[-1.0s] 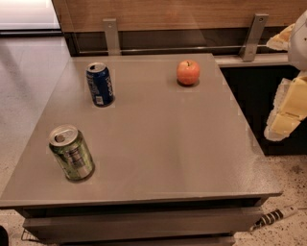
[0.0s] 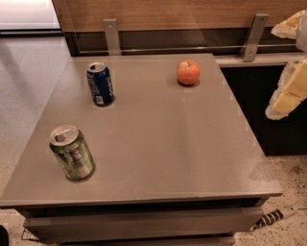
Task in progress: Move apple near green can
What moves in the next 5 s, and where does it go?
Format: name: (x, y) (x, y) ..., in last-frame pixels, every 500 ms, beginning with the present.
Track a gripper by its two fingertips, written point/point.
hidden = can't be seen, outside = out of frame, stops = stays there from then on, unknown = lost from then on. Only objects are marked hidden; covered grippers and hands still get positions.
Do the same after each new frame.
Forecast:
red apple: (188, 73) (188, 73) (188, 73) (188, 73) (188, 73) (188, 73) (188, 73) (188, 72) (187, 72) (185, 71) (182, 70)
robot gripper: (271, 116)/(272, 31) (252, 102)/(263, 30) (234, 88)/(254, 28) (221, 78)/(247, 27) (213, 79)/(239, 33) (200, 82)/(227, 42) (189, 86)/(216, 52) (178, 88)/(204, 58) (168, 83)/(189, 59) (168, 82)/(187, 60) (167, 81)/(185, 61)

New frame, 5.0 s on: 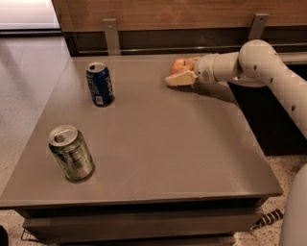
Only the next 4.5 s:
red apple: (182, 70) (181, 68) (185, 62) (191, 61) (194, 74) (188, 95) (170, 122) (152, 137) (138, 148) (137, 148)
robot gripper: (167, 81)/(185, 61) (168, 80)/(183, 60) (172, 76)/(188, 54) (179, 76)/(194, 51) (181, 89)/(196, 62) (175, 111)/(191, 81) (157, 141)/(173, 107) (140, 157)/(153, 122) (129, 168)/(137, 132) (128, 168)/(137, 132)

